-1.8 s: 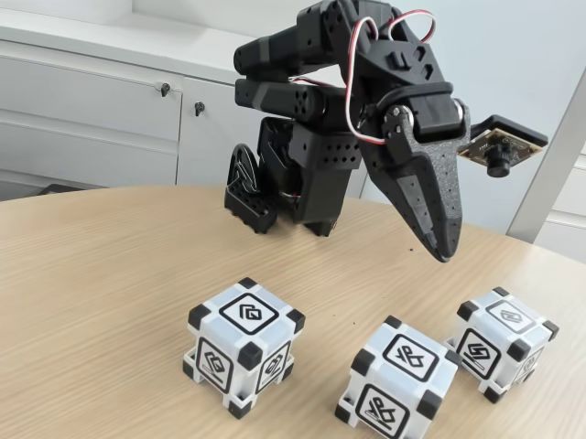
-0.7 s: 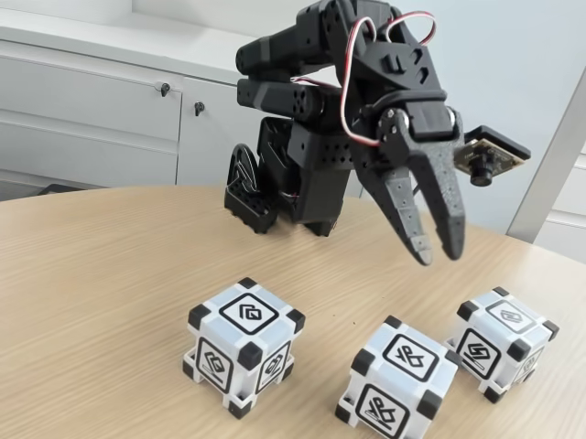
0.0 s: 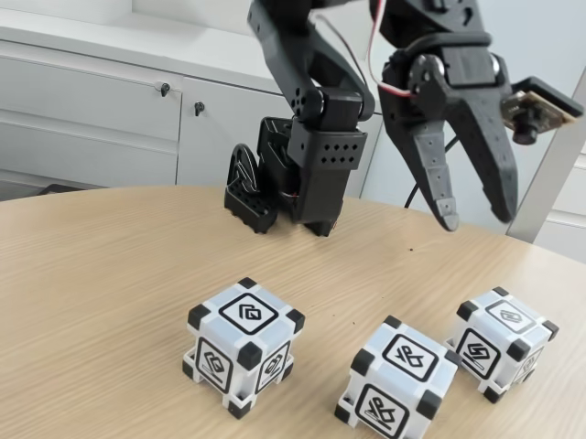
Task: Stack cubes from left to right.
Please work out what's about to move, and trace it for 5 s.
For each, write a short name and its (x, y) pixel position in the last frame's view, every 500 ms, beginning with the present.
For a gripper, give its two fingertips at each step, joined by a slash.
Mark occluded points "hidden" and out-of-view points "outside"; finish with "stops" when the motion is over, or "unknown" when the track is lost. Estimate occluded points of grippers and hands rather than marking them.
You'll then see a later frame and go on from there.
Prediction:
white cube with black corners and S-shaped symbol: (501, 344) (501, 344) (501, 344) (501, 344) (499, 343) (491, 338) (489, 332) (488, 327) (546, 269) (430, 259) (342, 254)
black robot gripper: (451, 229)/(506, 220) (455, 262)/(548, 284) (467, 271)/(571, 296) (474, 284)/(584, 318) (472, 298)/(578, 348) (462, 307)/(543, 357) (462, 304)/(532, 353) (464, 298)/(526, 346) (522, 246)/(584, 265) (415, 240)/(451, 261) (335, 238)/(350, 260)

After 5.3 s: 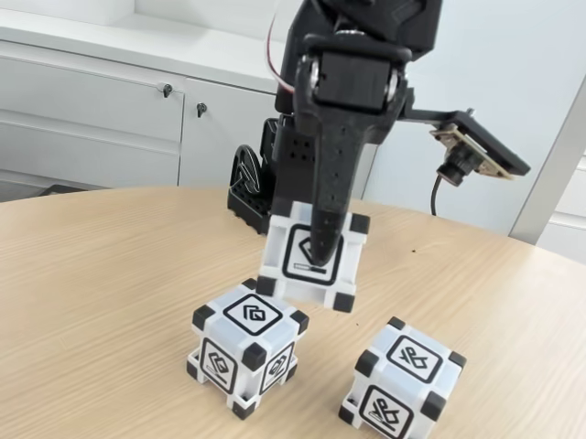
white cube with black corners and S-shaped symbol: (314, 255) (255, 241) (258, 244) (256, 255) (255, 267) (256, 277) stops
black robot gripper: (309, 241)/(320, 264) (267, 234)/(256, 251) (270, 237)/(261, 253) (268, 246)/(259, 266) (269, 250)/(260, 272) (272, 247)/(265, 269) (308, 222)/(327, 229) (360, 220)/(421, 223) (402, 255)/(534, 264) (386, 284)/(547, 299) (349, 304)/(496, 336)

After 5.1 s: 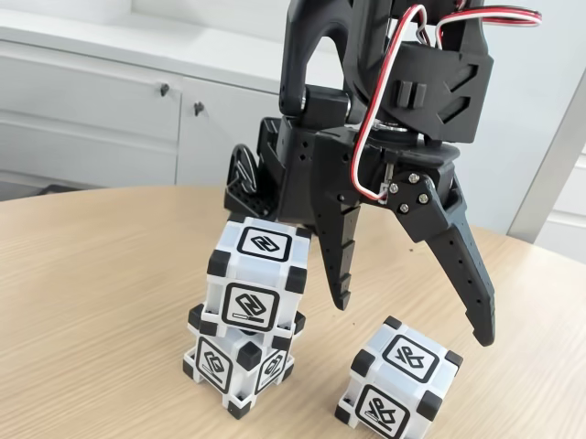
white cube with black corners and crossed-loop symbol: (399, 383) (399, 383) (399, 383) (399, 383) (402, 385) (408, 390) (408, 389) (409, 389) (427, 360) (449, 325) (483, 192)
black robot gripper: (342, 308)/(486, 344) (351, 314)/(493, 360) (353, 338)/(500, 392) (353, 355)/(497, 418) (366, 356)/(499, 424) (372, 363)/(487, 431) (374, 358)/(461, 417) (374, 354)/(460, 414) (389, 324)/(478, 372) (407, 287)/(502, 320) (433, 170)/(526, 155)

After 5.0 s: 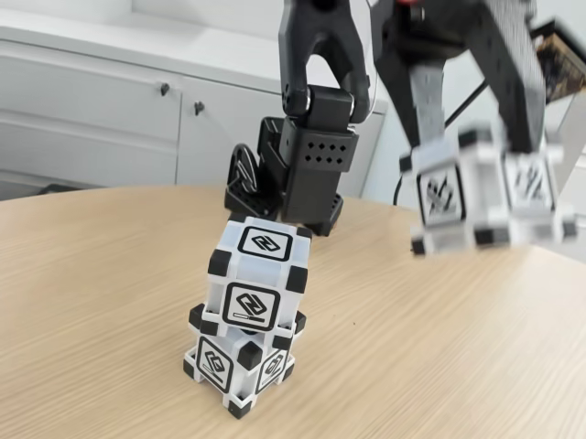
white cube with black corners and crossed-loop symbol: (483, 192) (405, 125) (367, 116) (330, 108) (293, 99) (289, 121) (285, 142) (283, 161) (283, 175) (277, 209) (277, 209)
black robot gripper: (433, 170)/(526, 155) (380, 97)/(409, 63) (353, 90)/(369, 55) (326, 83)/(329, 48) (299, 76)/(289, 40) (296, 96)/(286, 72) (294, 115)/(283, 104) (292, 133)/(281, 130) (292, 148)/(282, 150) (292, 148)/(287, 134) (306, 132)/(306, 113)

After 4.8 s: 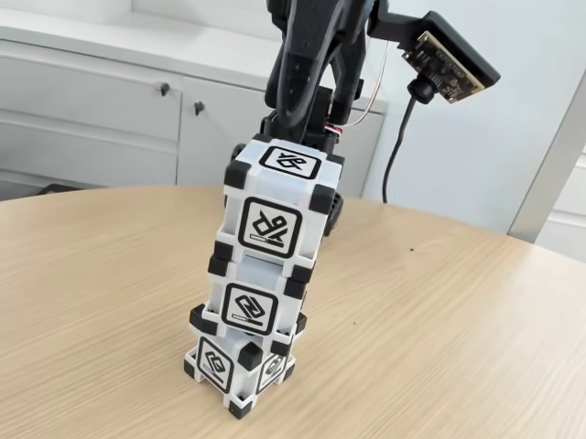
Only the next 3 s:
black robot gripper: (292, 148)/(288, 124) (334, 99)/(341, 91) (413, 95)/(420, 94) (410, 187)/(415, 189) (398, 221)/(403, 223) (388, 243)/(393, 245) (380, 260)/(385, 262)

